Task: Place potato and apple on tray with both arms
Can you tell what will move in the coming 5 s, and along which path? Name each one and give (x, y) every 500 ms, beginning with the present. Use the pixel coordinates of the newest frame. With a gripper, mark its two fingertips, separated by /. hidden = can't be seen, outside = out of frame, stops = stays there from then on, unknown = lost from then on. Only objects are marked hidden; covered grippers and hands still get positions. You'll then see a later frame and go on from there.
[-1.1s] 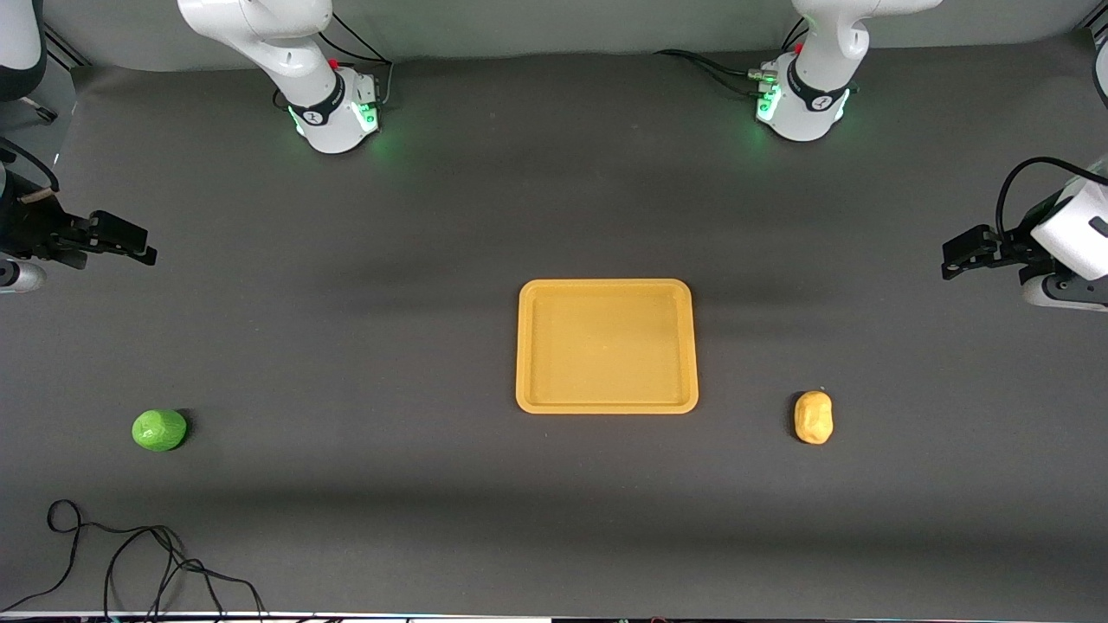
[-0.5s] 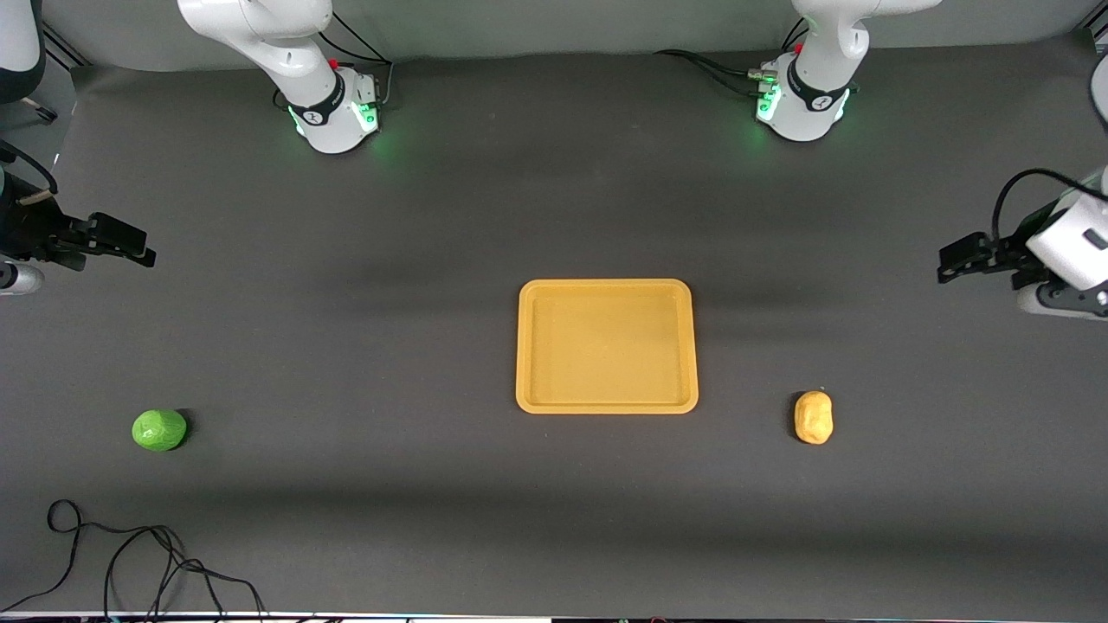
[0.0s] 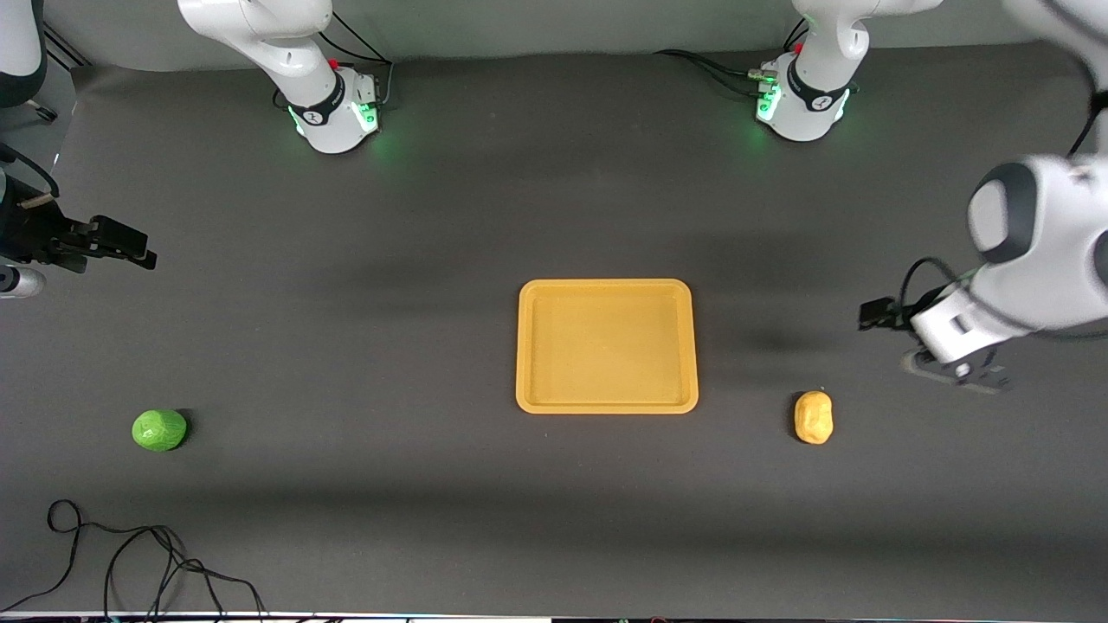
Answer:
yellow potato: (814, 417) (814, 417) (811, 417) (767, 416) (720, 411) (671, 361) (658, 345) (644, 340) (632, 336) stops
green apple: (159, 429) (159, 429) (159, 429) (159, 429) (159, 429) (161, 427) (163, 426) (148, 422) (121, 408) (107, 336) (275, 338)
robot's left gripper: (861, 328)/(916, 342) (816, 378)/(863, 393) (794, 401)/(831, 412) (796, 409)/(820, 416) (701, 399)/(726, 400) (647, 343)/(672, 340) (656, 338)/(694, 335) (680, 336)/(729, 330) (880, 306)/(936, 303) (977, 275)/(1043, 279) (1039, 240)/outside
robot's right gripper: (87, 266)/(151, 263) (81, 295)/(143, 295) outside/(50, 364) (33, 420)/(87, 414) (115, 433)/(158, 432) (135, 436)/(177, 436) (142, 431)/(182, 432) (151, 431)/(183, 432) (97, 420)/(132, 417) (98, 346)/(140, 344) (306, 319)/(349, 326)

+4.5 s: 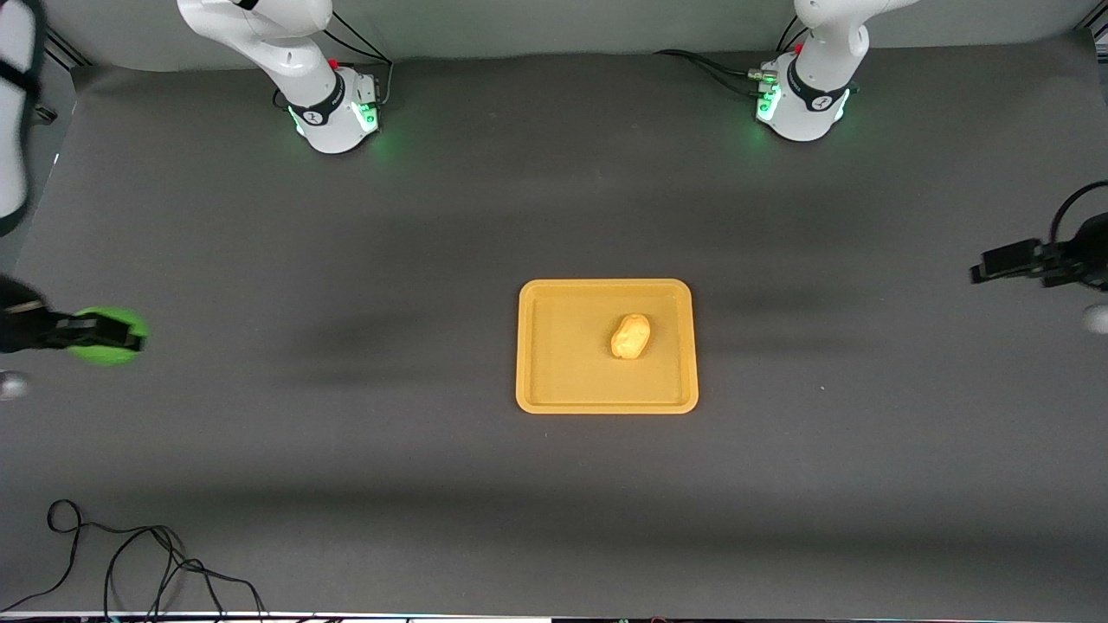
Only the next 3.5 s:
green apple: (107, 336) (275, 338) (443, 341) (558, 347) stops
robot's left gripper: (977, 275)/(1044, 279) (1039, 240)/outside (1014, 237)/(1100, 245) (993, 253)/(1074, 264) stops
robot's right gripper: (98, 346)/(140, 344) (306, 319)/(349, 326) (488, 310)/(526, 323) (544, 346)/(576, 357) (542, 352)/(573, 362) (539, 353)/(580, 366) (505, 318)/(555, 338) (323, 285)/(384, 298)

